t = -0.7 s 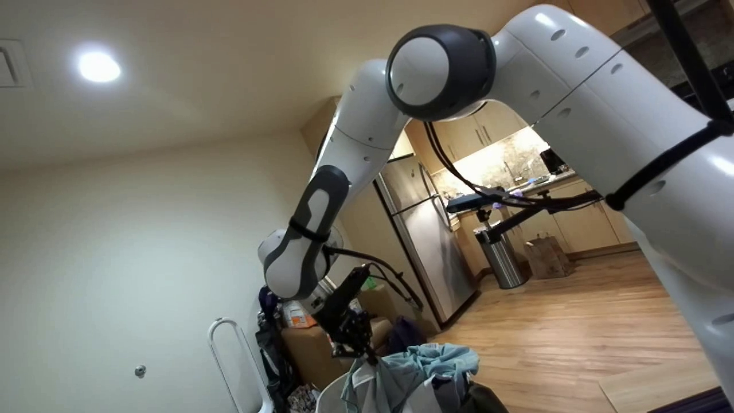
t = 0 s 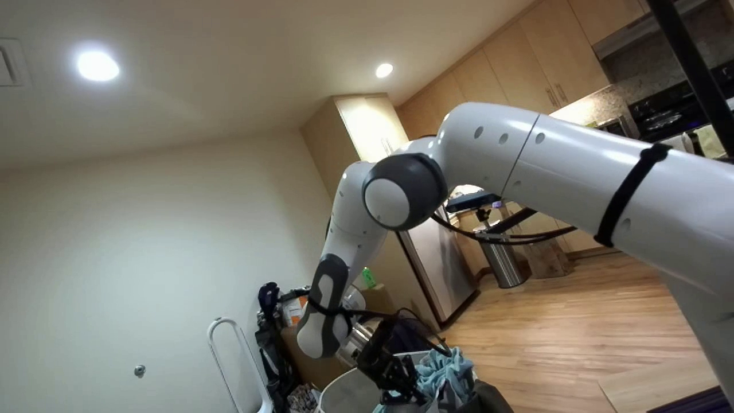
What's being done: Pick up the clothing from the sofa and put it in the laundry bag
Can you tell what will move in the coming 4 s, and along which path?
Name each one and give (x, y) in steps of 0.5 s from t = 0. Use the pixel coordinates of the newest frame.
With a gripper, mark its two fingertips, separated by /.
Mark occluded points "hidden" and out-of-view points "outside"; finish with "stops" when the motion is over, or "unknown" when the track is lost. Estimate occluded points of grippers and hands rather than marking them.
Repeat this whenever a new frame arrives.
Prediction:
light blue clothing: (436, 384) (437, 389) (438, 393) hidden hidden hidden (434, 406) (430, 404) (427, 402)
gripper: (428, 402)/(427, 403) (427, 407)/(426, 409) outside outside outside outside outside (403, 382)/(376, 396) (395, 339)/(369, 359)

